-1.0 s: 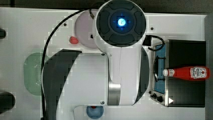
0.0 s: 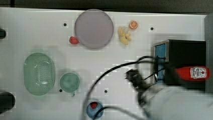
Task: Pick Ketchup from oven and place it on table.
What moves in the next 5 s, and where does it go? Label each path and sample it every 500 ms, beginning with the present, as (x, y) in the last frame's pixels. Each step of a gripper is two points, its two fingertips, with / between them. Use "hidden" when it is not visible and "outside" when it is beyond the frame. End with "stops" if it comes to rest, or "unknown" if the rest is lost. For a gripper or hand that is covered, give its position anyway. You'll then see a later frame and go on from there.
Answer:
red ketchup bottle: (188, 73) (188, 73) (188, 73) (188, 73) (188, 73) (188, 71) (188, 67) (166, 53) (137, 35) hidden hidden
gripper: (146, 102)/(132, 79) (175, 98)/(170, 77) (192, 86)/(190, 66) (189, 82)/(189, 65) (193, 82)/(194, 65) (193, 79)/(195, 66) (197, 75)/(197, 62) (191, 63)/(186, 47) (134, 45)/(122, 30) (96, 67)/(86, 57) (108, 73)/(102, 64)

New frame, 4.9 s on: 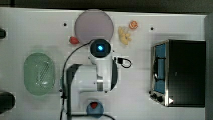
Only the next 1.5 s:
gripper: (106, 71)/(98, 62) (111, 77)/(105, 69) (111, 74)/(103, 63) (115, 64)/(104, 47)

